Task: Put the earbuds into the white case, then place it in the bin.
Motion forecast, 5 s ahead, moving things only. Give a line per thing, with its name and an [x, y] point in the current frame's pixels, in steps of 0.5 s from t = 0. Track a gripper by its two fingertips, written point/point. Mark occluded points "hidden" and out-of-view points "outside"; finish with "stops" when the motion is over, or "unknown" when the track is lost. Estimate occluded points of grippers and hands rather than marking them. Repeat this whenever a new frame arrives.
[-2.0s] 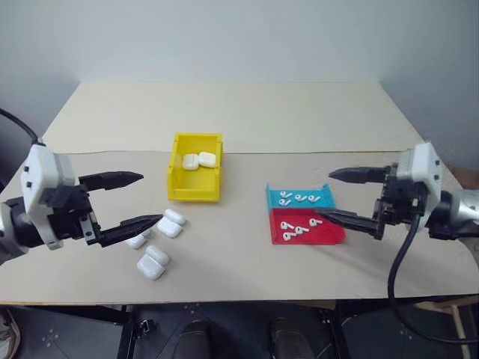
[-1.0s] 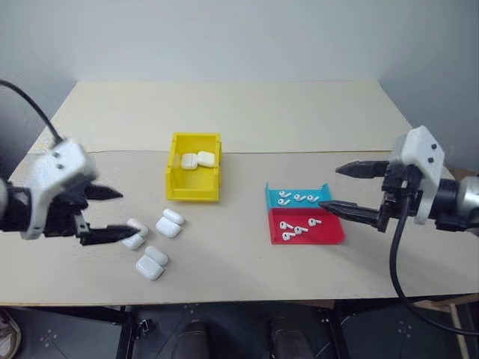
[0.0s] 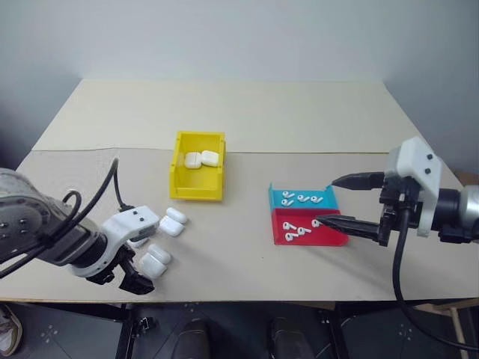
white earbud case: [153, 263] [158, 262] [162, 261] [167, 261] [171, 260] stops
left gripper: [137, 256]/[154, 289] [144, 253]/[160, 281] [151, 251]/[167, 275] [153, 251]/[164, 273] [154, 252]/[162, 271] [153, 251]/[156, 267] [136, 250]/[149, 273] [145, 244]/[162, 277] [147, 235]/[164, 268] [190, 211]/[205, 226] [189, 251]/[201, 268]
right gripper: [332, 183]/[314, 218] [334, 188]/[316, 223] [338, 191]/[318, 226] [339, 192]/[318, 227] [339, 194]/[318, 228] [339, 195]/[317, 229] [333, 200]/[313, 234] [330, 200]/[311, 235] [331, 203]/[311, 238] [327, 200]/[307, 233] [326, 198]/[305, 231]

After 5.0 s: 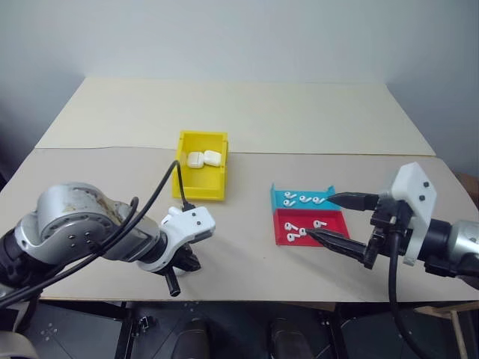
white earbud case: [174, 260] hidden [169, 258] [164, 256] [163, 256] [163, 256] [164, 255] [159, 240] [150, 215] [182, 207] [214, 198]
left gripper: [189, 251]/[201, 268] [182, 254]/[191, 270] [165, 255]/[175, 272] [150, 245]/[161, 275] [152, 242]/[165, 273] [154, 245]/[171, 275] [154, 249]/[172, 271] [150, 232]/[169, 256] [145, 203]/[165, 233] [185, 195]/[194, 228] [225, 186]/[224, 222]
right gripper: [326, 198]/[305, 231] [324, 201]/[303, 233] [323, 202]/[302, 235] [323, 203]/[302, 236] [321, 202]/[300, 235] [321, 203]/[300, 235] [322, 203]/[301, 236] [325, 200]/[307, 232] [332, 195]/[318, 228] stops

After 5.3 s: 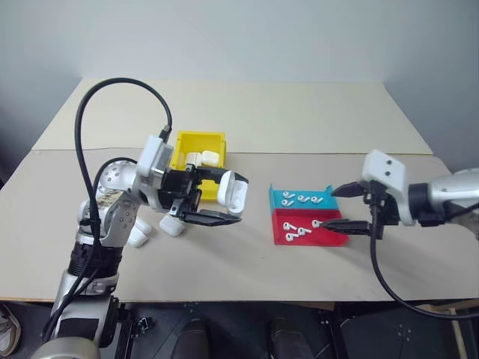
white earbud case: [233, 193] [258, 200] [264, 201] [264, 201] [265, 189] [271, 180] [273, 177] [272, 176] [254, 174] [253, 177] [252, 181]
white earbud: [319, 224] [319, 224] [318, 221] [317, 222] [318, 173] [294, 156] [277, 163] [278, 170] [260, 168] [259, 171] [257, 174]
white earbud: [317, 200] [317, 200] hidden hidden [316, 197] [316, 197] hidden hidden [310, 196] stops
left gripper: [249, 181]/[242, 219] [273, 186]/[268, 226] [279, 187]/[274, 228] [279, 188]/[274, 228] [280, 176]/[274, 216] [284, 167]/[281, 207] [287, 165]/[283, 205] [287, 165]/[283, 204] [268, 162]/[265, 200] [266, 165]/[265, 203] [265, 168]/[265, 207]
right gripper: [331, 194]/[319, 225] [324, 207]/[322, 228] [317, 212]/[315, 230] [317, 219]/[315, 227] [317, 170]/[313, 177] [292, 152]/[287, 160] [275, 156]/[269, 168] [284, 151]/[266, 182] [326, 113]/[313, 145] [321, 147]/[312, 170] [315, 181]/[311, 194]

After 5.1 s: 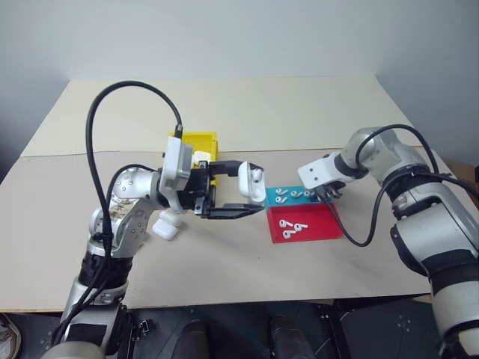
white earbud case: [252, 182] [250, 181] [248, 182] [246, 180] [251, 160] [265, 158] [262, 156] [262, 156] [263, 155] [264, 155] [271, 160]
white earbud: [257, 175] [254, 174] [253, 175] [251, 174] [256, 153] [271, 151] [268, 149] [268, 149] [269, 148] [270, 148] hidden
white earbud: [309, 194] [306, 194] [305, 194] [305, 191] [305, 126] [273, 159] [265, 158] [267, 158] [268, 161] [270, 162] hidden
left gripper: [264, 169]/[265, 207] [261, 168]/[263, 207] [260, 169]/[261, 207] [258, 168]/[260, 206] [264, 149]/[264, 185] [279, 147]/[279, 183] [276, 145]/[276, 181] [276, 144]/[275, 181] [276, 144]/[275, 180] [278, 144]/[277, 179] [282, 148]/[282, 183]
right gripper: [314, 188]/[311, 199] [310, 189]/[307, 198] [307, 190]/[304, 198] [305, 186]/[303, 194] [308, 117]/[302, 128] [277, 148]/[270, 158] [269, 145]/[262, 155] [269, 150]/[262, 159] [267, 151]/[259, 171] [288, 137]/[280, 162] [290, 123]/[286, 138]

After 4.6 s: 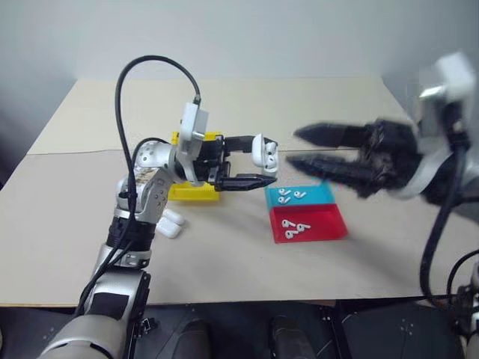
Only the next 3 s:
white earbud case: [265, 155] [273, 160] [279, 162] [238, 137] [205, 167] [197, 182] [195, 182]
left gripper: [278, 144]/[278, 179] [282, 148]/[283, 183] [285, 149]/[286, 185] [236, 125]/[248, 152] [204, 146]/[221, 152] [177, 172]/[191, 188] [150, 199]/[159, 237]
right gripper: [293, 133]/[285, 159] [289, 126]/[285, 139] [283, 142]/[282, 148] [307, 152]/[306, 155] [306, 156]/[305, 159] [308, 176]/[308, 179] [314, 201]/[313, 204]

